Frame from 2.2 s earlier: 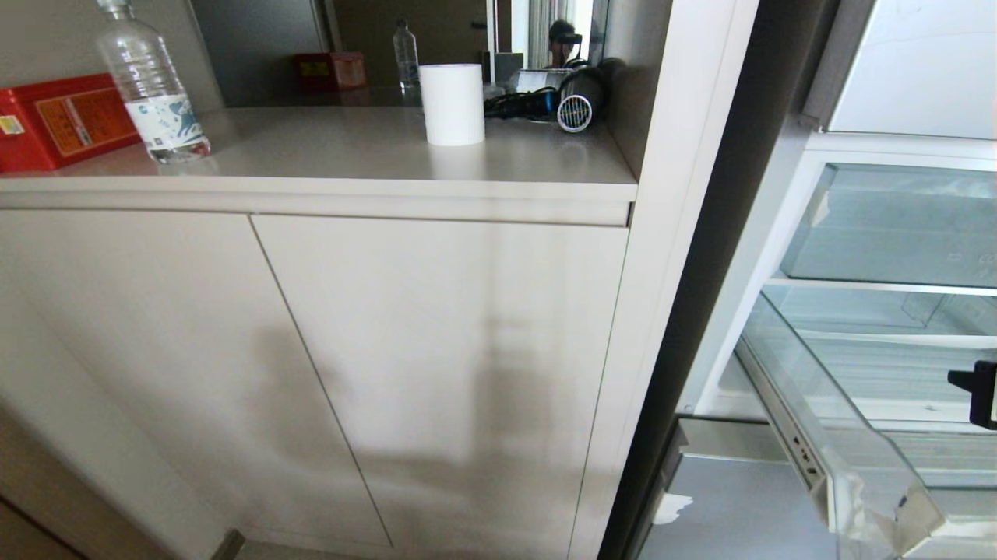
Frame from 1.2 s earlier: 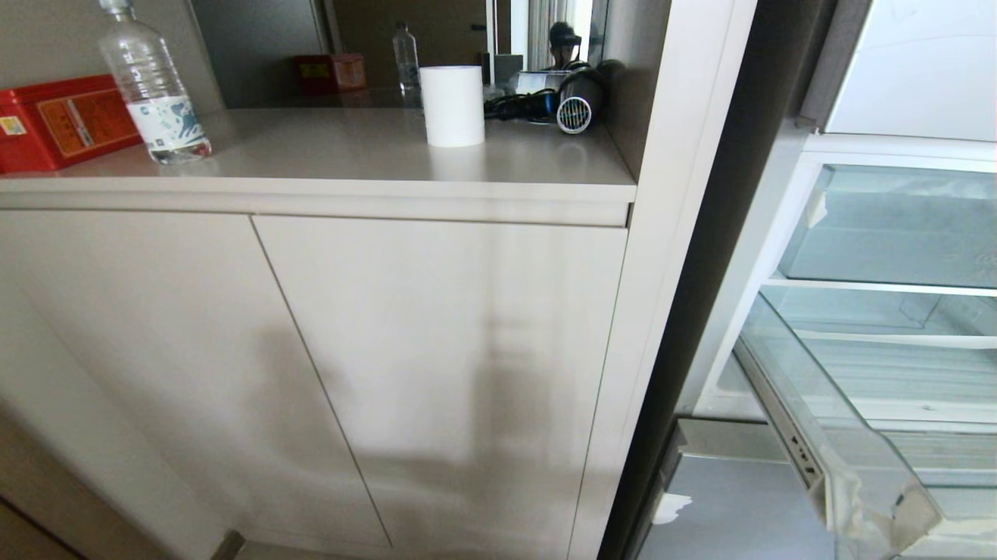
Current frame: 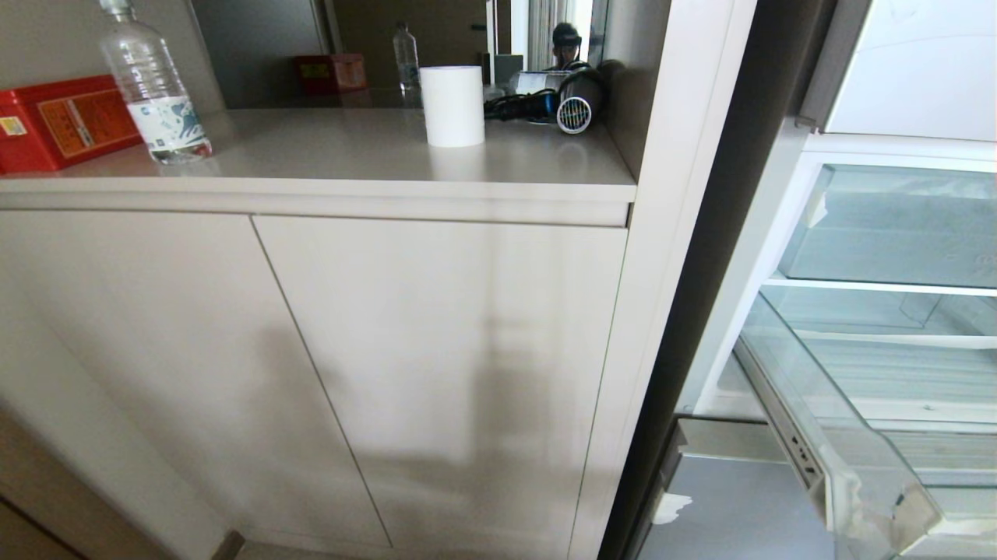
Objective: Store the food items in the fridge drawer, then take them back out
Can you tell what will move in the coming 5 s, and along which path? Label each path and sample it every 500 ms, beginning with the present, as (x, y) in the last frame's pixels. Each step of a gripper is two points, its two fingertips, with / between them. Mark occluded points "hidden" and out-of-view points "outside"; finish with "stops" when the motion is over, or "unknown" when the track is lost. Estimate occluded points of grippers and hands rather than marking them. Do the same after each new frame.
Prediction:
clear plastic fridge drawer: (911, 417) (904, 415) (802, 381) (644, 352) (472, 358) (347, 375) (305, 380) stops

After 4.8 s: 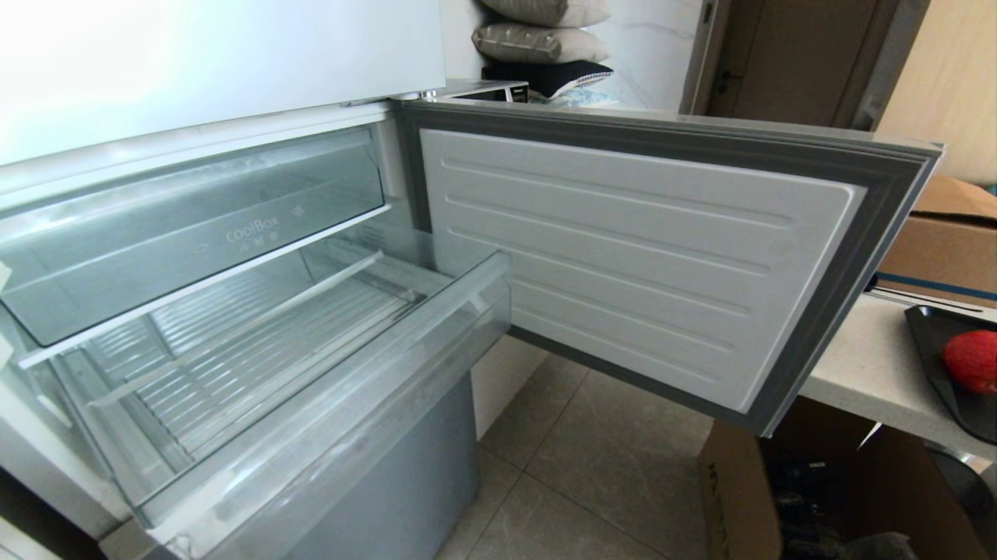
orange mini pumpkin: hidden hidden hidden hidden hidden hidden hidden hidden hidden (995, 414) (951, 427)

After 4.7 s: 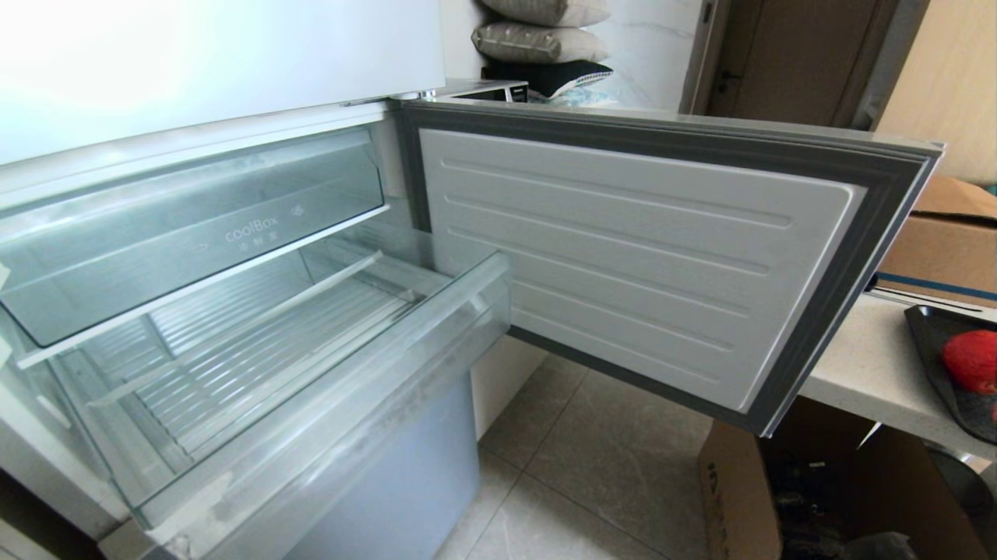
orange mini pumpkin: (995, 414) (929, 433) (916, 449) (917, 452) (926, 422) (936, 385) (921, 326) (855, 279) (798, 299) (767, 347) (767, 351)
clear plastic fridge drawer: (305, 380) (305, 380) (305, 380) (402, 366) (534, 361) (672, 359) (737, 358) stops
black robot gripper: outside (871, 434)/(897, 408) (870, 447)/(897, 420) (871, 451)/(899, 423) (880, 422)/(905, 396) (891, 386)/(914, 363) (877, 326)/(900, 308) (814, 279)/(839, 264) (763, 278)/(799, 267) (739, 286)/(795, 276) (765, 325)/(819, 312)

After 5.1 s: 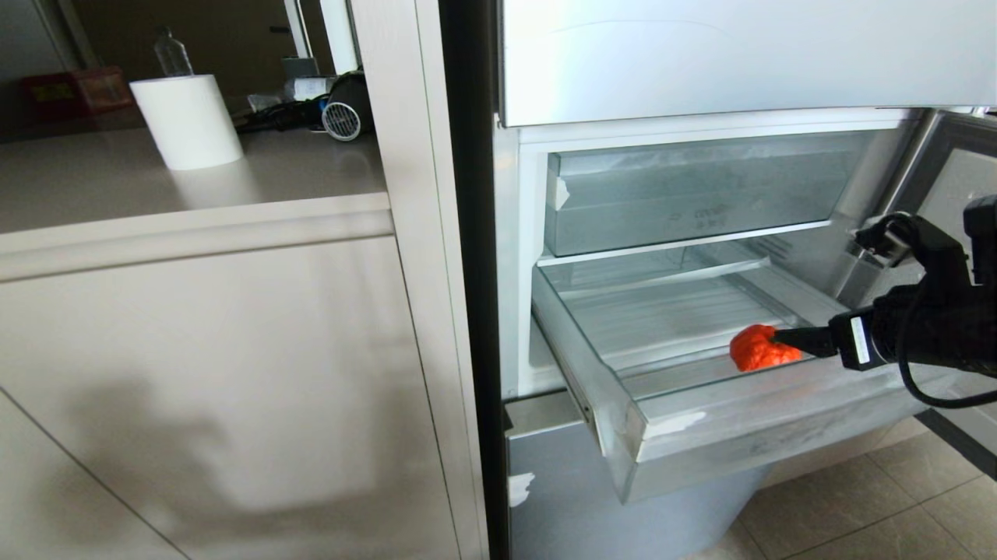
orange mini pumpkin: (768, 352) (778, 362) (780, 364) (780, 364) (780, 364) (780, 364) (780, 364) (704, 353) (615, 340) (523, 329) (403, 338)
clear plastic fridge drawer: (740, 359) (750, 370) (752, 372) (752, 372) (752, 372) (752, 372) (752, 372) (668, 367) (571, 362) (469, 360) (340, 380)
black robot gripper: (773, 336)/(826, 322) (791, 306)/(849, 299) (851, 322)/(899, 331) (962, 342)/(979, 339) outside outside outside outside outside outside outside

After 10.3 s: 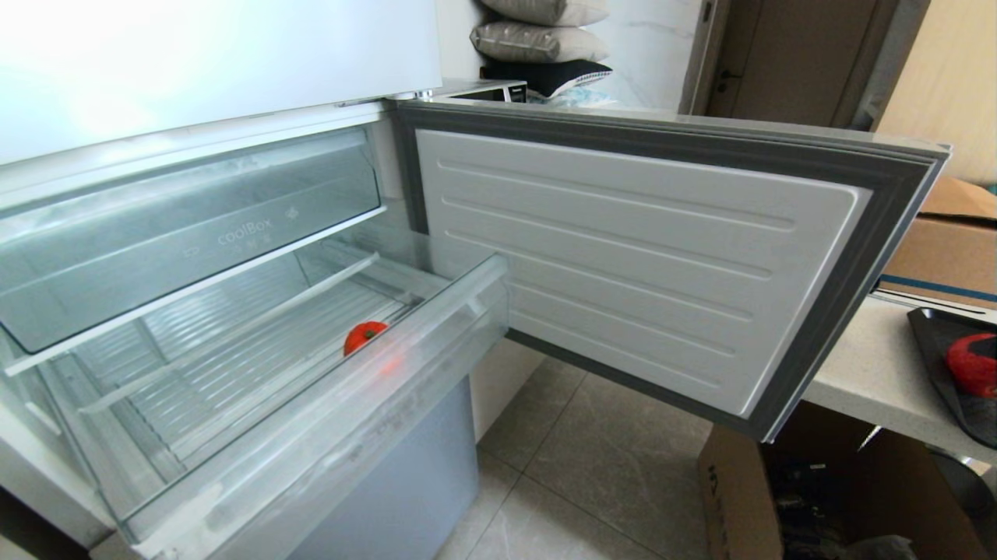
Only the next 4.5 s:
black robot gripper: (966, 397)/(970, 347) (953, 390)/(964, 343) (941, 384)/(958, 339) (938, 376)/(959, 340) (938, 368)/(962, 339) (941, 359)/(966, 336) outside outside outside outside

